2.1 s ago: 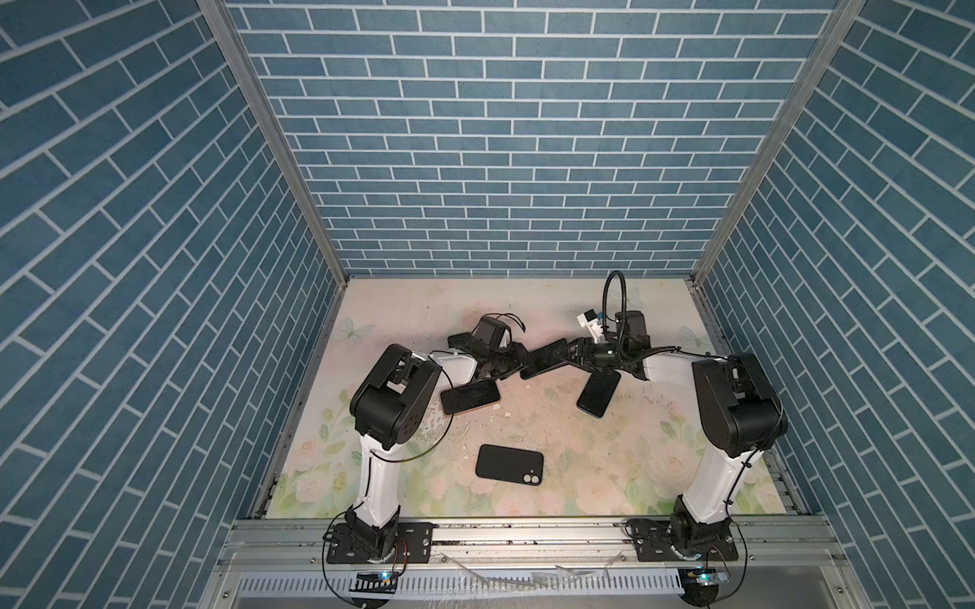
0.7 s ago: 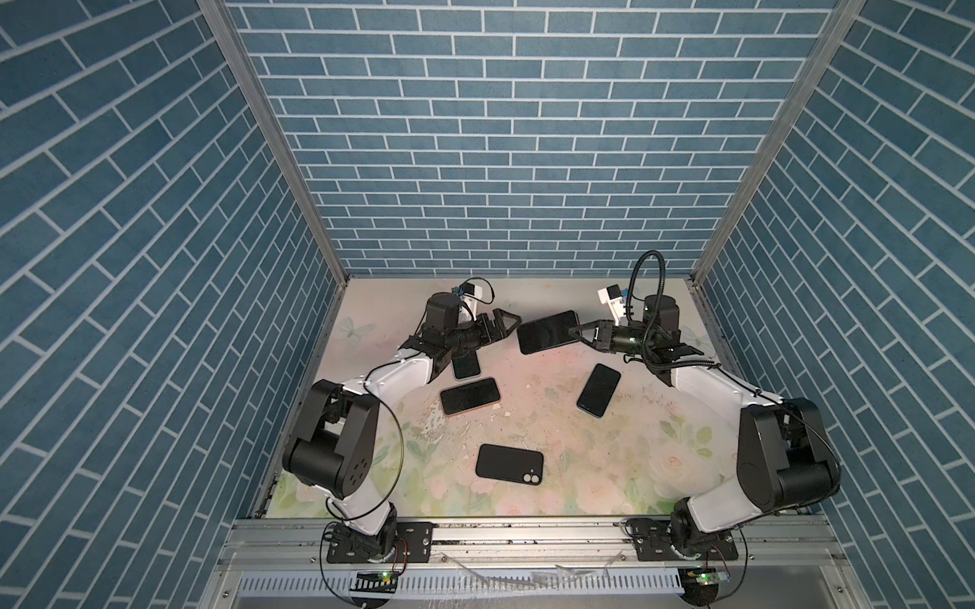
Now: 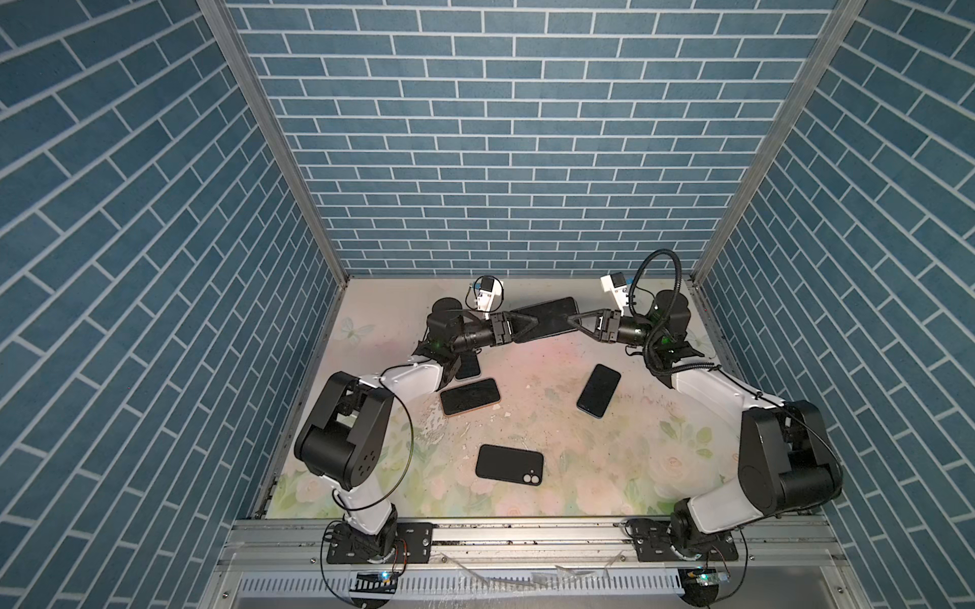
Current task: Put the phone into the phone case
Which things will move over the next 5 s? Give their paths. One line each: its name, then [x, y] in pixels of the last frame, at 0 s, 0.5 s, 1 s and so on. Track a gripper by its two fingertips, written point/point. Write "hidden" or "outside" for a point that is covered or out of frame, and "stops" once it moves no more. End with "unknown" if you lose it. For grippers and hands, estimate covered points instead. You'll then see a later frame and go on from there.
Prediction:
black phone in dark case: [544, 320] [544, 320] [553, 327] [553, 328] [549, 324] [540, 312] [542, 309] [548, 306] [548, 303] [557, 300] [543, 331]
robot's left gripper: [532, 323]/[536, 321] [536, 323]/[536, 323] [542, 330]/[543, 329] [542, 331]/[543, 331] [541, 328]/[542, 327] [531, 315]/[532, 314] [537, 315]/[538, 313] [541, 313]/[542, 312] [542, 310]/[542, 309] [511, 321]/[525, 318] [432, 328]/[472, 331]
robot's right gripper: [569, 318]/[569, 319] [571, 312]/[570, 314] [569, 299]/[568, 301] [568, 302]/[568, 302] [579, 307]/[584, 307] [586, 320]/[592, 321] [565, 318]/[569, 322] [561, 304]/[563, 309] [553, 297]/[553, 298] [558, 294]/[559, 295] [546, 333]/[548, 334]

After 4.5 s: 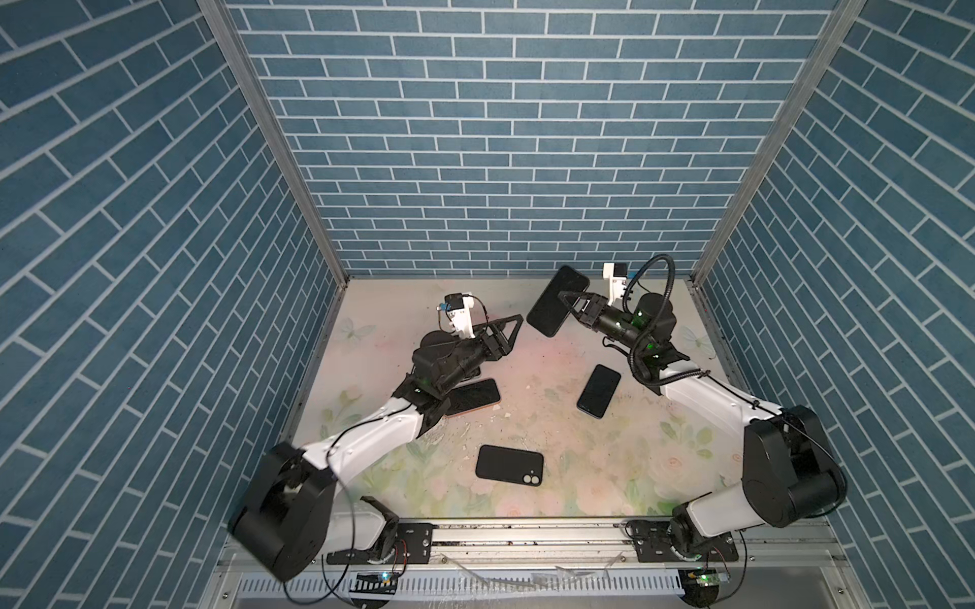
black phone in dark case: [558, 300] [542, 333] [526, 366] [522, 375] stops
robot's left gripper: [504, 320]/[521, 317] [431, 329]/[471, 332] [444, 345]/[482, 348] [446, 349]/[483, 349] [425, 374]/[459, 364] [441, 394]/[475, 386] [450, 410]/[486, 401] [502, 414]/[536, 407] [525, 405]/[557, 396] [547, 421]/[578, 408] [550, 430]/[580, 416]
robot's right gripper: [560, 293]/[561, 294] [545, 338]/[547, 339] [521, 365]/[523, 366] [515, 364]/[522, 369] [548, 348]/[563, 349] [581, 358]/[598, 358] [593, 371]/[612, 374] [597, 366]/[624, 372] [592, 350]/[619, 355] [589, 358]/[614, 362] [586, 376]/[610, 381]

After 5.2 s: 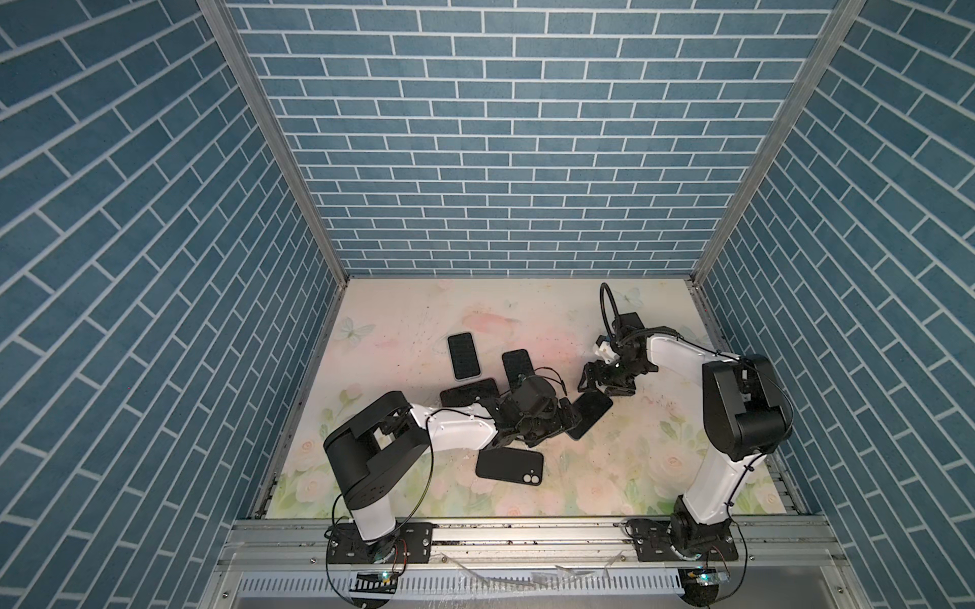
black phone with blue edge: [587, 413] [581, 423] [577, 419] [572, 415] [570, 409] [564, 382] [557, 361] [552, 349] stops
robot's left gripper: [552, 431]/[580, 418] [550, 430]/[576, 417] [549, 428]/[575, 416] [541, 422]/[567, 410] [537, 416]/[564, 405] [508, 366]/[536, 358] [522, 367]/[540, 363] [536, 356]/[542, 353] [541, 343]/[541, 343] stops
robot's right gripper: [579, 391]/[604, 395] [580, 411]/[604, 418] [578, 396]/[596, 401] [580, 404]/[588, 406] [584, 406]/[585, 406] [589, 377]/[590, 377] [579, 350]/[580, 350] [578, 348]/[578, 349] [577, 339]/[576, 340] stops

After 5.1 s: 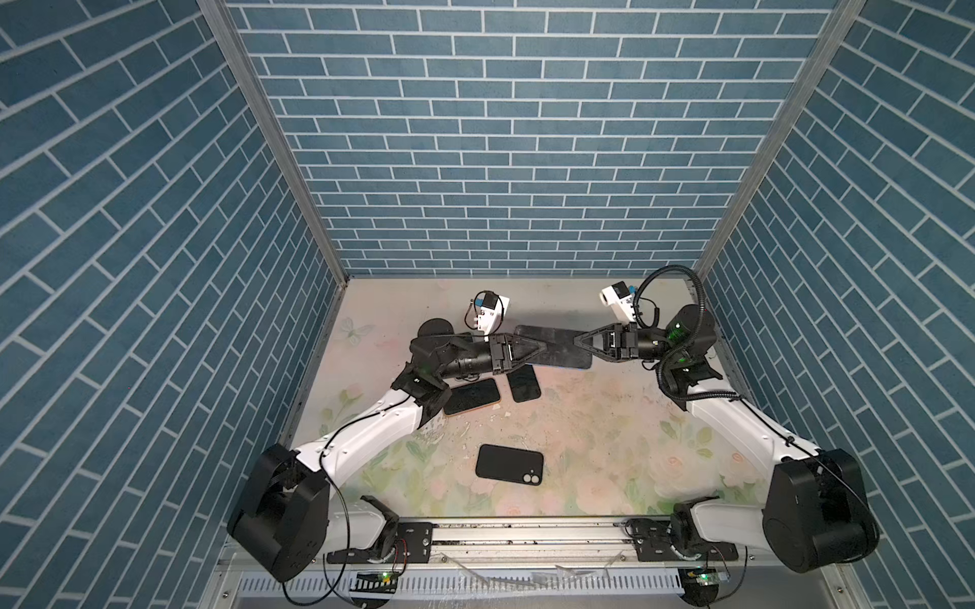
black phone with blue edge: [554, 347] [565, 357] [571, 384] [573, 397] [573, 397] [575, 398] [577, 407] [569, 420] [549, 426] [531, 433] [526, 436]
black phone case with camera cutout: [510, 464] [510, 464] [510, 464] [510, 464] [511, 465] [517, 457] [525, 446] stops
robot's left gripper: [544, 348]/[546, 347] [482, 368]/[498, 366] [458, 456]/[479, 458] [461, 463]/[481, 466] [475, 458]/[487, 459] [487, 451]/[489, 451] [496, 441]/[497, 441] [476, 423]/[499, 418] [477, 451]/[505, 437] [488, 451]/[512, 434] [493, 450]/[516, 432]
robot's right gripper: [574, 340]/[574, 341] [583, 345]/[583, 346] [591, 386]/[592, 387] [591, 389]/[592, 390] [591, 391]/[592, 391] [594, 392]/[594, 393] [595, 400]/[595, 401] [588, 412]/[589, 413] [560, 414]/[562, 415] [545, 418]/[546, 418] [540, 424]/[542, 425]

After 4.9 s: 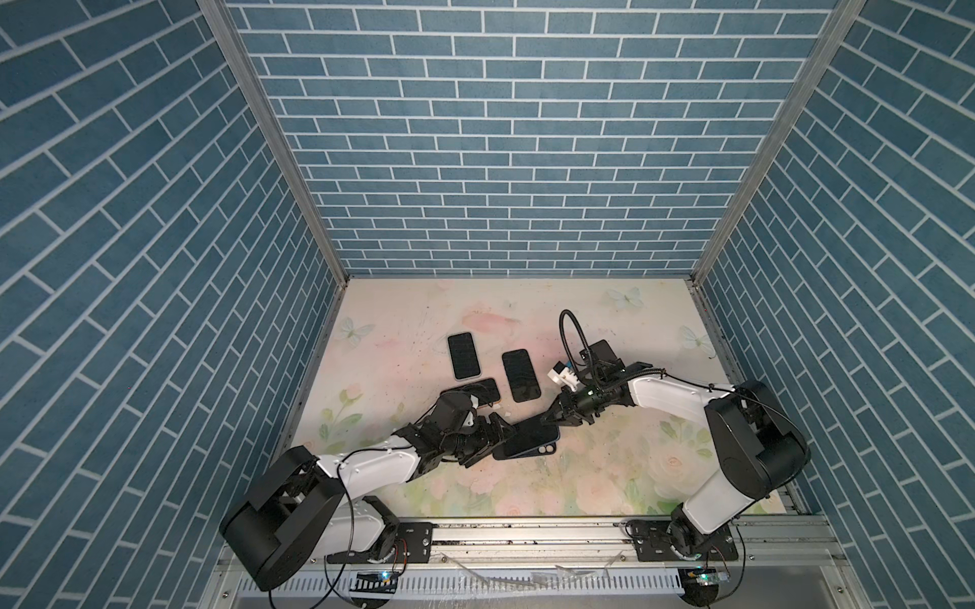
robot's right gripper: [542, 423]/[543, 424] [534, 428]/[536, 428] [532, 428]/[533, 429] [531, 427]/[536, 429] [533, 433]/[556, 433] [542, 416]/[570, 413] [543, 436]/[567, 437] [533, 431]/[549, 436] [537, 422]/[547, 426] stops

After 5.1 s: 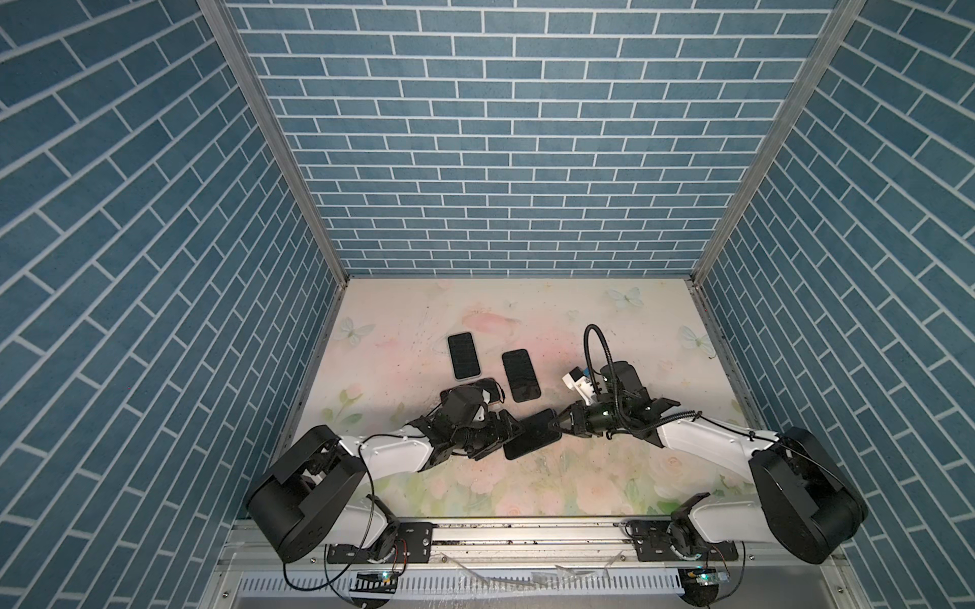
black phone with blue edge: [532, 434] [538, 403] [538, 390] [534, 382] [530, 373] [533, 375] [534, 377] [533, 378] [532, 378] [537, 370] [543, 362]
black phone case with camera cutout: [532, 435] [538, 404] [538, 390] [534, 382] [530, 373] [533, 375] [534, 377] [533, 378] [532, 378] [537, 370] [543, 362]
robot's left gripper: [502, 444]/[524, 430] [488, 411]/[512, 397] [500, 400]/[517, 393] [518, 385]/[525, 383] [521, 373]/[522, 372] [522, 376]/[522, 375] [524, 378]/[524, 377] [524, 380]/[525, 378] [523, 379]/[524, 378] [528, 369]/[529, 367] [539, 367]/[540, 366]
robot's right gripper: [549, 426]/[551, 427] [561, 397]/[563, 398] [560, 385]/[561, 386] [559, 374]/[559, 375] [559, 367]/[559, 368] [557, 354]/[554, 358] [554, 355]/[554, 355] [568, 346]/[569, 348] [578, 361]/[581, 364] [559, 368]/[560, 371] [558, 351]/[559, 353]

